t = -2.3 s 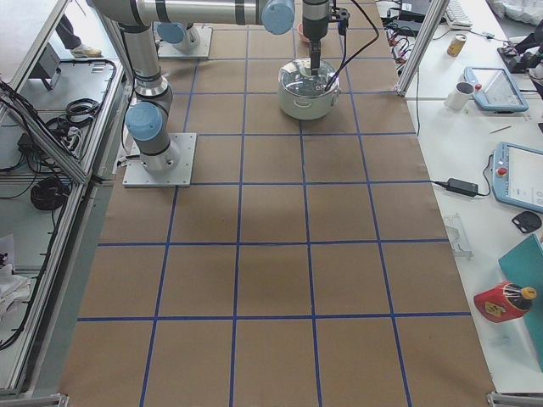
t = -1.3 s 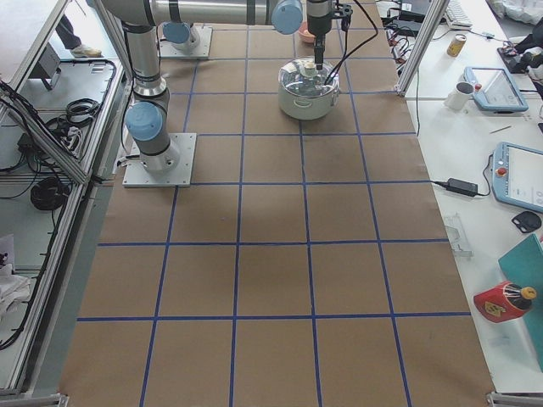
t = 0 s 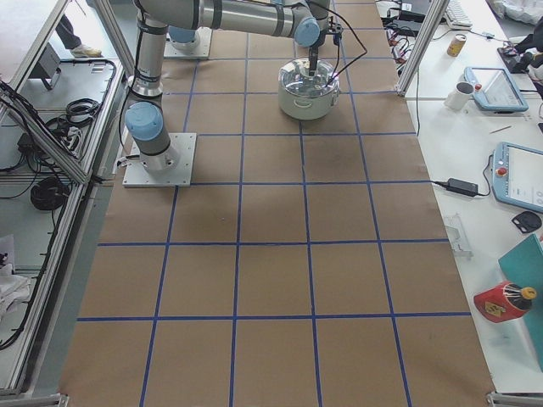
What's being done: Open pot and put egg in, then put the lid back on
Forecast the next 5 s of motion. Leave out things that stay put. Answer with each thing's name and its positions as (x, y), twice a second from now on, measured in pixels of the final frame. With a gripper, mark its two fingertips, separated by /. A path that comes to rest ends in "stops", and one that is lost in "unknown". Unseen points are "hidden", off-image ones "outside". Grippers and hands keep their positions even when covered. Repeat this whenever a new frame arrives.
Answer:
glass pot lid: (308, 77) (309, 77) (311, 82) (315, 93) (319, 105) (322, 114) (323, 119) (324, 125) (325, 129) stops
robot's left gripper: outside/(319, 4) (303, 6)/(318, 13) (306, 15)/(322, 20) (304, 23)/(320, 27) (305, 27)/(321, 30) (305, 30)/(322, 33) (303, 32)/(320, 36) (303, 33)/(320, 36) (303, 33)/(320, 36) stops
robot's right gripper: (312, 62)/(311, 76) (312, 67)/(311, 74) (313, 62)/(313, 70) (319, 59)/(318, 67) (324, 80)/(325, 90) (325, 103)/(328, 113) (328, 111)/(330, 120) (328, 114)/(331, 124) (328, 115)/(331, 124) (326, 116)/(329, 126) (325, 118)/(329, 128)

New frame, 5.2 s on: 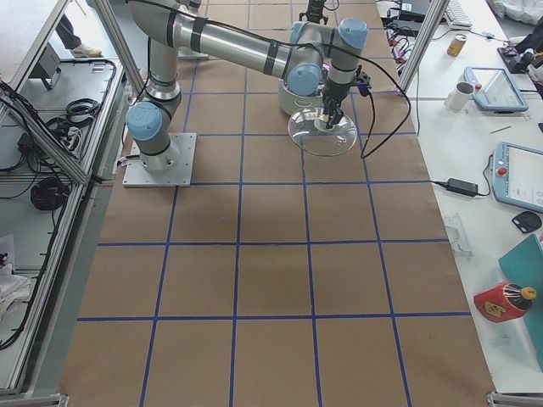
brown egg: hidden hidden hidden hidden hidden (314, 7) (315, 19) (313, 25) hidden hidden hidden
robot's left gripper: (306, 37)/(319, 39) (309, 37)/(317, 39) (309, 36)/(317, 37) (311, 27)/(320, 28) (309, 13)/(318, 14) (312, 4)/(321, 5) (312, 24)/(322, 26) (306, 54)/(314, 57) (306, 73)/(314, 77) (304, 82)/(312, 86) (303, 84)/(311, 88)

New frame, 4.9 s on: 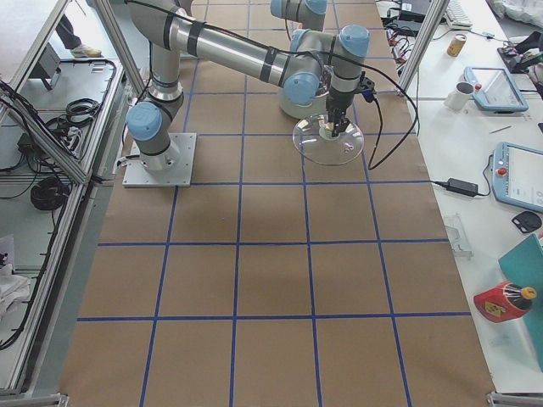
glass pot lid: (328, 140) (328, 139) (328, 138) (329, 138) (330, 138) (331, 137) (332, 135) (332, 129) (329, 111) (325, 94) (318, 84)
robot's left gripper: (303, 84)/(311, 88) (303, 85)/(311, 89) (304, 87)/(312, 91) (302, 89)/(310, 93) (302, 89)/(310, 93) (302, 87)/(311, 91) (301, 80)/(314, 86) (301, 63)/(315, 69) (302, 27)/(315, 35) outside/(312, 1) outside
robot's right gripper: (330, 126)/(334, 136) (330, 126)/(335, 136) (330, 125)/(335, 135) (331, 125)/(336, 135) (332, 125)/(337, 135) (333, 125)/(338, 135) (333, 125)/(338, 135) (333, 117)/(338, 126) (330, 90)/(333, 99) (320, 65)/(321, 73) (313, 55)/(315, 63)

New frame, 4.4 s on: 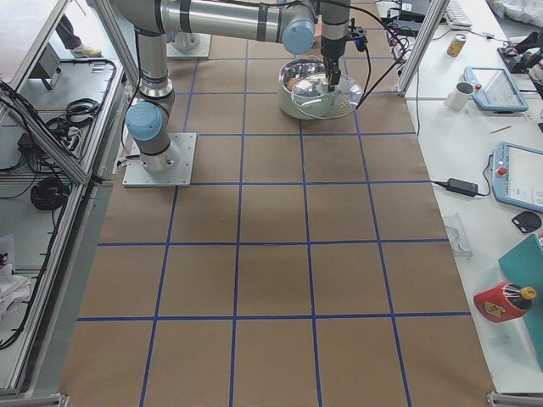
glass pot lid: (327, 96) (319, 86) (312, 77) stops
robot's left gripper: outside/(314, 7) outside outside outside outside outside stops
robot's right gripper: (322, 68)/(324, 77) (314, 55)/(315, 63) (311, 58)/(312, 66) (309, 63)/(310, 70) stops

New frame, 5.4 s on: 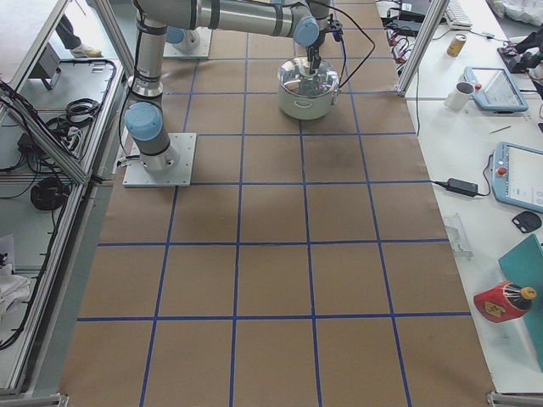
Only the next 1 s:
robot's right gripper: (310, 67)/(312, 75) (313, 61)/(317, 75) (308, 52)/(311, 67)

